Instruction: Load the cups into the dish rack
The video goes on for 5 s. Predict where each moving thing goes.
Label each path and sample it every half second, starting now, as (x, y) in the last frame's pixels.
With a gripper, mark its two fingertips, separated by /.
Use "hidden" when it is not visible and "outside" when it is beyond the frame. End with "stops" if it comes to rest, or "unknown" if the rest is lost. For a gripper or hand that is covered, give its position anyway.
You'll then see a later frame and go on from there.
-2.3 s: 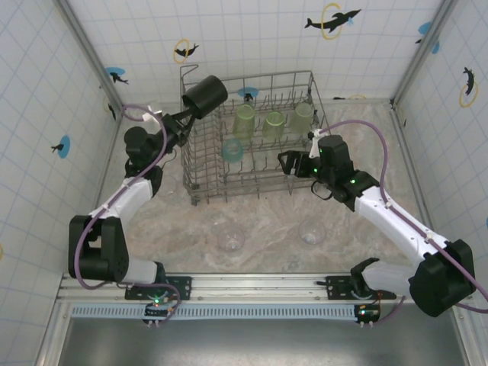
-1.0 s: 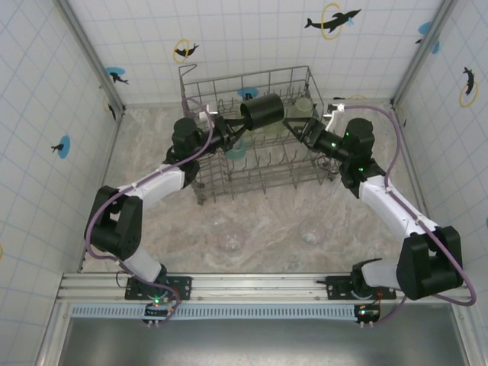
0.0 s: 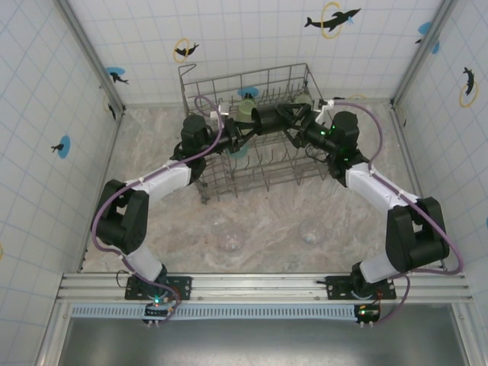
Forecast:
black mug: (272, 118) (272, 118) (273, 119) (278, 120) (282, 122) (275, 129) (268, 134) (271, 128) (270, 132) (267, 138) (267, 145)
robot's left gripper: (260, 128)/(260, 127) (261, 129)/(261, 128) (262, 133)/(263, 130) (258, 139)/(265, 129) (242, 142)/(254, 132) (216, 142)/(235, 132) (213, 141)/(233, 133) (207, 130)/(226, 122) (198, 134)/(217, 126) (188, 149)/(209, 141) (181, 159)/(203, 150)
robot's right gripper: (278, 106)/(280, 124) (280, 103)/(280, 120) (281, 103)/(281, 120) (286, 104)/(287, 119) (288, 108)/(295, 122) (277, 109)/(293, 118) (263, 122)/(284, 127) (266, 115)/(288, 118) (264, 122)/(286, 124) (257, 130)/(280, 129) (261, 138)/(283, 136)

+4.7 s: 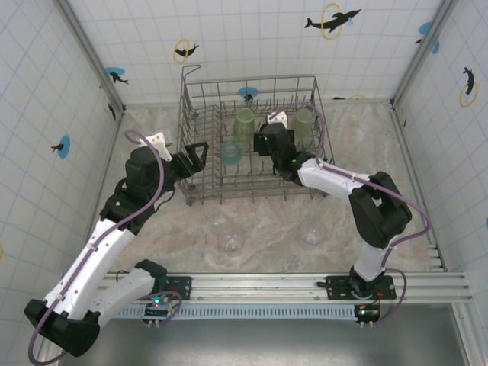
black mug: (267, 140) (267, 148) stops
robot's left gripper: (184, 154)/(206, 145) (181, 162)/(203, 153) (178, 168)/(201, 159) (178, 172)/(202, 164) (178, 175)/(201, 167) (181, 176)/(204, 168) (187, 181)/(210, 175) (193, 193)/(214, 190) (206, 215)/(225, 216) (209, 227)/(228, 230) (216, 231)/(225, 232)
robot's right gripper: (258, 133)/(281, 131) (260, 143)/(282, 140) (259, 145)/(281, 142) (258, 144)/(280, 141) (255, 143)/(281, 141) (260, 129)/(288, 128) (280, 140)/(308, 141) (290, 145)/(318, 148) (295, 152)/(322, 155) stops

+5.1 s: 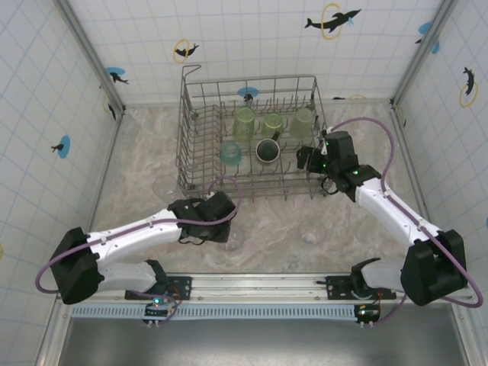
clear plastic cup: (231, 239) (235, 236) (248, 220) (265, 197) (280, 167) (267, 138) (257, 114) (258, 106) (261, 104) (264, 106) (268, 108)
robot's left gripper: (218, 231)/(225, 233) (223, 233)/(224, 233) (238, 217)/(239, 217) (256, 197)/(258, 198) (268, 162)/(269, 162) (248, 131)/(249, 131) (248, 118)/(248, 118) (254, 113)/(254, 113) (254, 109)/(255, 109) (258, 113)/(259, 113) (253, 115)/(259, 106)
robot's right gripper: (299, 153)/(324, 157) (299, 154)/(325, 159) (303, 152)/(329, 157) (305, 151)/(330, 156) (306, 150)/(331, 155) (303, 134)/(327, 140) (289, 118)/(304, 126) (279, 105)/(284, 118) (274, 97)/(273, 112) (271, 89)/(269, 103) (272, 92)/(272, 105)

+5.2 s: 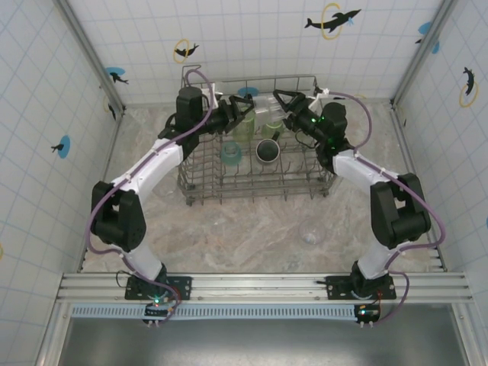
clear plastic cup: (269, 109) (238, 129) (223, 143) (210, 157) (199, 169) (198, 172) (198, 177) stops
robot's left gripper: (245, 115)/(255, 104) (181, 91)/(201, 78) (146, 134)/(165, 117) (137, 144)/(157, 128) (130, 149)/(150, 133) (130, 151)/(151, 135) (131, 151)/(151, 135) (131, 151)/(151, 135) (130, 155)/(150, 139) (127, 165)/(147, 147) (129, 181)/(150, 164)
robot's right gripper: (275, 92)/(276, 104) (239, 112)/(249, 118) (202, 141)/(217, 136) (191, 160)/(203, 150) (187, 169)/(198, 157) (185, 174)/(196, 162) (187, 179)/(200, 163) (187, 182)/(202, 163) (193, 178)/(209, 158) (218, 171)/(237, 152) (241, 170)/(263, 155)

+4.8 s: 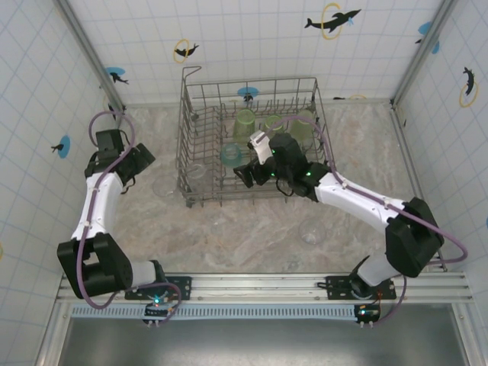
clear plastic cup: (165, 188) (165, 188) (165, 188) (165, 187) (162, 183) (156, 167) (155, 140) (165, 104) (180, 99) (204, 106) (216, 114)
robot's left gripper: (127, 173)/(148, 155) (138, 197)/(155, 184) (147, 201)/(158, 191) (152, 197)/(156, 194) (153, 196)/(154, 196) (146, 174)/(147, 174) (146, 147)/(146, 146) (154, 118)/(154, 117) (171, 109)/(171, 109) (189, 114)/(190, 114) (204, 117)/(204, 116)
robot's right gripper: (235, 170)/(255, 154) (248, 171)/(270, 157) (248, 171)/(270, 157) (249, 170)/(271, 157) (250, 170)/(272, 157) (250, 170)/(272, 158) (250, 170)/(272, 158) (249, 169)/(271, 157) (243, 143)/(264, 139) (238, 115)/(252, 127) (237, 107)/(243, 127)

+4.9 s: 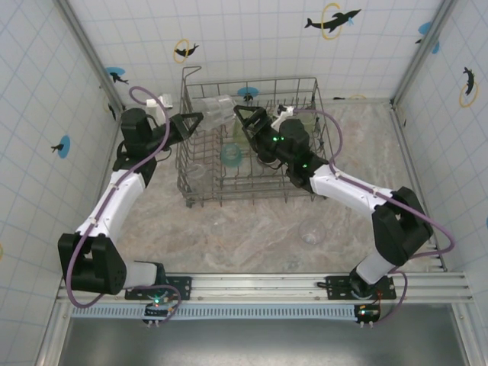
clear plastic cup: (215, 112) (221, 119) (225, 124) (220, 118) (214, 113) (205, 133) (200, 143) (196, 146) stops
robot's left gripper: (202, 116)/(202, 116) (212, 123)/(212, 123) (214, 126)/(214, 126) (197, 121)/(215, 119) (155, 111)/(179, 101) (143, 140)/(164, 125) (142, 151)/(163, 137) (144, 156)/(165, 143) stops
robot's right gripper: (237, 108)/(243, 126) (236, 107)/(236, 131) (235, 108)/(233, 124) (237, 101)/(239, 117) (215, 95)/(224, 103) (197, 125)/(212, 123) (192, 142)/(207, 135) (186, 144)/(201, 136) (185, 144)/(200, 136) (183, 147)/(201, 136) (183, 145)/(204, 134)

